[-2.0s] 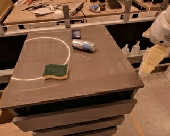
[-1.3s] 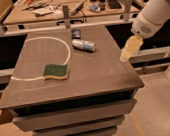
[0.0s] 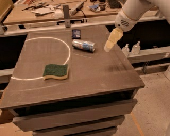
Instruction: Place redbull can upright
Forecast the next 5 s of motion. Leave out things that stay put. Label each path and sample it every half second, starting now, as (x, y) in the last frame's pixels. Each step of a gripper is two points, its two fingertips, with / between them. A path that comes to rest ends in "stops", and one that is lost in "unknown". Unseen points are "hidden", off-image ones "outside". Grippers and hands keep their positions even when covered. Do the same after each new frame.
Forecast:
silver and blue Red Bull can: (84, 45) (84, 45) (84, 45) (84, 45) (84, 45) (84, 46) (83, 46) (83, 46) (86, 40) (94, 33) (104, 31)
robot gripper: (106, 50)/(116, 26) (100, 48)/(108, 26) (95, 48)/(101, 28) (88, 49)/(94, 30) (82, 50)/(87, 32) (78, 50)/(82, 35) (76, 49)/(79, 38) (75, 49)/(77, 40) (78, 43)/(80, 34) (84, 34)/(86, 26) (95, 29)/(97, 22)

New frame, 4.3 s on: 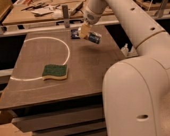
silver and blue Red Bull can: (90, 36) (101, 31) (107, 32) (110, 32) (110, 33) (106, 37) (103, 41) (102, 44) (104, 44) (106, 45) (105, 45)
robot gripper: (81, 37)/(82, 29) (92, 30)/(93, 22) (99, 29)/(101, 22) (104, 29)/(105, 23) (104, 30)/(106, 23) (101, 34)/(103, 27) (98, 38)/(101, 31) (99, 42)/(102, 34) (102, 47)/(106, 33) (105, 52)/(110, 33) (110, 53)/(116, 32)

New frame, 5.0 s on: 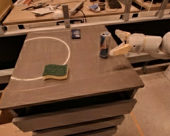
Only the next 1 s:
robot gripper: (110, 53)/(116, 32) (116, 53)/(121, 31) (119, 52)/(125, 30)

